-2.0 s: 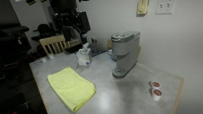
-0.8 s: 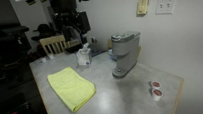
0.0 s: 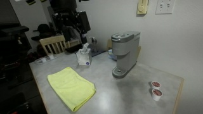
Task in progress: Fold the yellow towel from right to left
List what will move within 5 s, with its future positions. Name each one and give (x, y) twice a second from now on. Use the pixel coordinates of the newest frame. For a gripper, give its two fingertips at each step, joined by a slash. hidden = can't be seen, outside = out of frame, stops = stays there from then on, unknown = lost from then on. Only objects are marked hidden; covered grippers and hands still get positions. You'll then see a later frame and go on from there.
gripper: (85, 43)/(69, 41) (86, 47)/(71, 45) (86, 56)/(72, 52) (88, 59)/(73, 55) (93, 71)/(77, 65) (93, 72)/(76, 66) (90, 75)/(76, 68) (88, 83)/(75, 74) (88, 90)/(75, 81) (87, 96)/(74, 87) (89, 99)/(76, 91)

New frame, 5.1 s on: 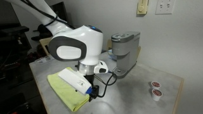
yellow towel: (72, 88) (72, 88) (72, 88) (72, 88) (72, 88) (72, 88) (72, 88) (71, 87) (71, 83) (69, 79) (67, 77)
gripper: (90, 99)/(78, 91) (92, 100)/(81, 92) (90, 101)/(80, 93) (89, 103)/(79, 94) (88, 103)/(79, 95) (86, 102)/(80, 97) (83, 100)/(83, 99) (83, 99)/(83, 98) (84, 87)/(84, 86) (85, 76)/(84, 76) (76, 71)/(76, 71)

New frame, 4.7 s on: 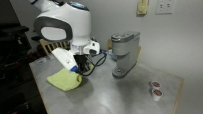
yellow towel: (69, 78) (66, 76) (65, 75) (65, 75) (64, 75) (64, 76) (63, 76) (63, 76) (62, 78) stops
gripper: (82, 74)/(81, 73) (72, 70)/(71, 69) (65, 68)/(64, 67) (60, 66)/(60, 65) (59, 66)/(58, 65) (59, 67)/(59, 66) (60, 67)/(59, 66) (58, 67)/(58, 66) (55, 69)/(55, 69) (55, 71)/(54, 71) (56, 71)/(55, 71)

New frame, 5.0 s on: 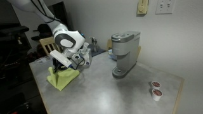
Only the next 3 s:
gripper: (56, 71)/(55, 71) (59, 73)/(53, 68) (63, 71)/(53, 65) (68, 67)/(58, 61) (69, 64)/(58, 59) (67, 62)/(55, 57) (66, 61)/(53, 56)

